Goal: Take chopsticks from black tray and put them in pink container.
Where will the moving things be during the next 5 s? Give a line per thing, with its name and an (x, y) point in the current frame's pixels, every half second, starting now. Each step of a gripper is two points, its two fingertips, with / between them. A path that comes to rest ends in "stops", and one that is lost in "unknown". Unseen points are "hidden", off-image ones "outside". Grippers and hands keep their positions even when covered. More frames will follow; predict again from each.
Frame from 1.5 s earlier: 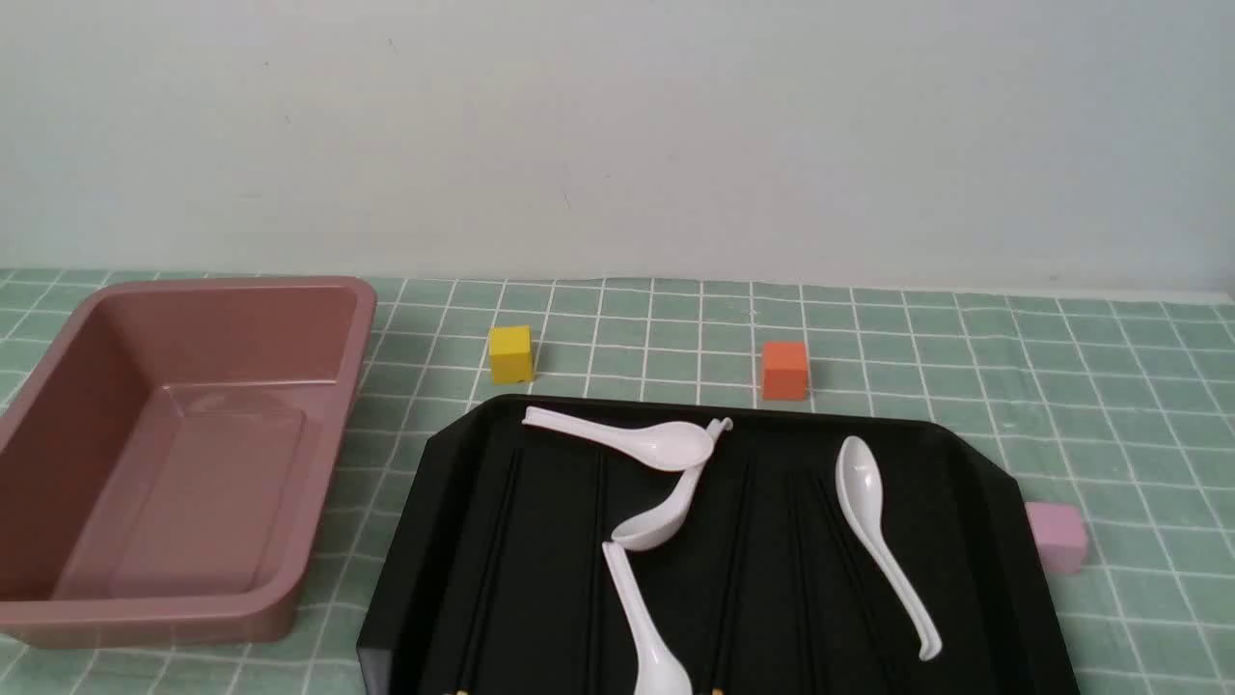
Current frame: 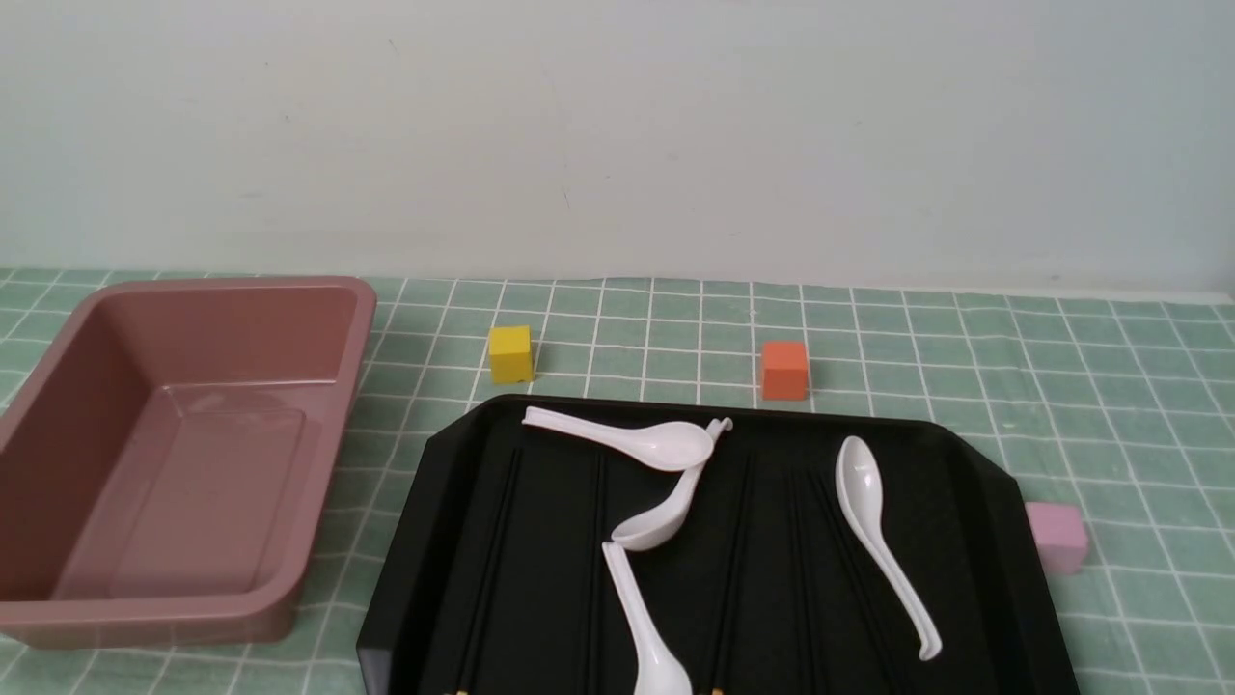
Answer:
black chopstick with gold band: (484, 585) (484, 585) (484, 585) (484, 585) (484, 585) (485, 579) (488, 562) (490, 546) (325, 330) (245, 375) (180, 413)
black chopstick with gold band: (492, 585) (492, 585) (492, 585) (492, 585) (492, 585) (494, 578) (498, 560) (502, 543) (337, 324) (259, 368) (197, 406)
robot's left gripper: outside outside/(112, 692) outside (306, 661)/(306, 661) (421, 659)/(451, 658) (446, 649)/(505, 658) (464, 651)/(508, 659) (481, 603)/(502, 604) (188, 387)/(213, 385) (133, 468)/(154, 466) (154, 451)/(191, 448)

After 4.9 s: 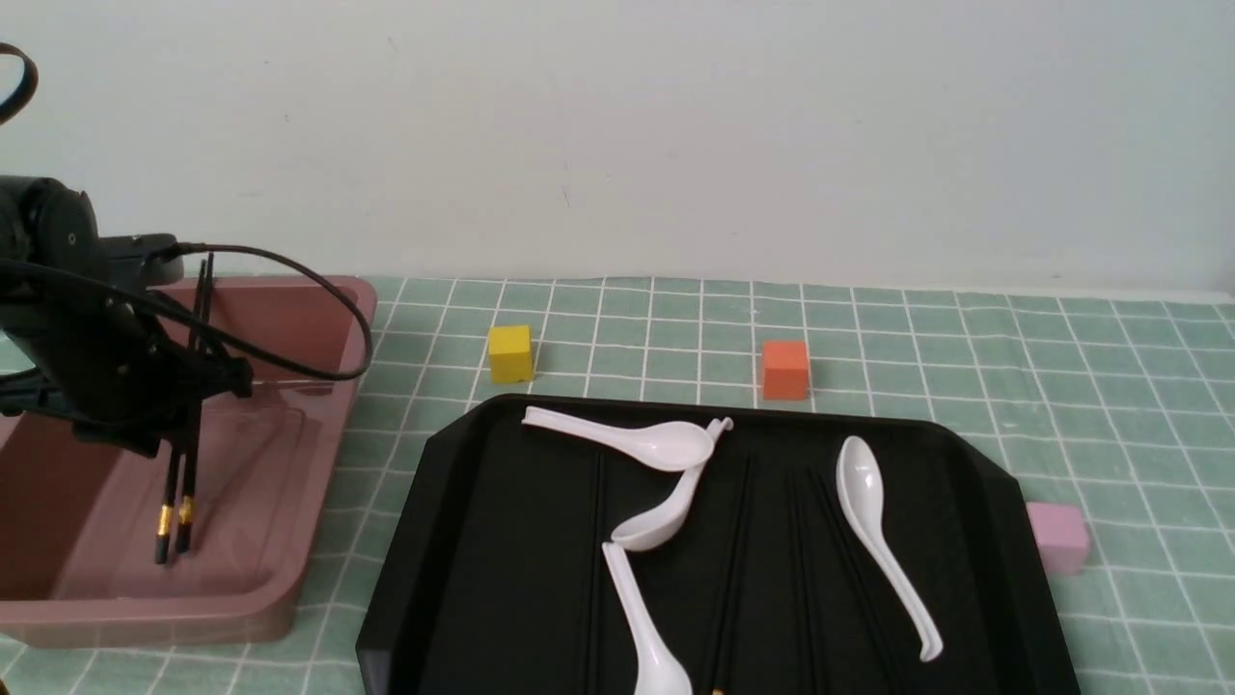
black chopstick with gold band: (181, 411) (176, 419) (170, 427) (185, 447) (213, 474) (226, 491) stops
black chopstick with gold band: (197, 404) (197, 415) (197, 426) (221, 447) (260, 474) (284, 490) stops
robot's left gripper: (158, 446)/(190, 443) (127, 475)/(147, 473) (129, 398)/(129, 398) (177, 477)/(177, 477) (251, 516)/(251, 516) (159, 401)/(159, 401) (67, 575)/(67, 575) (64, 634)/(64, 634) (28, 688)/(28, 688) outside outside

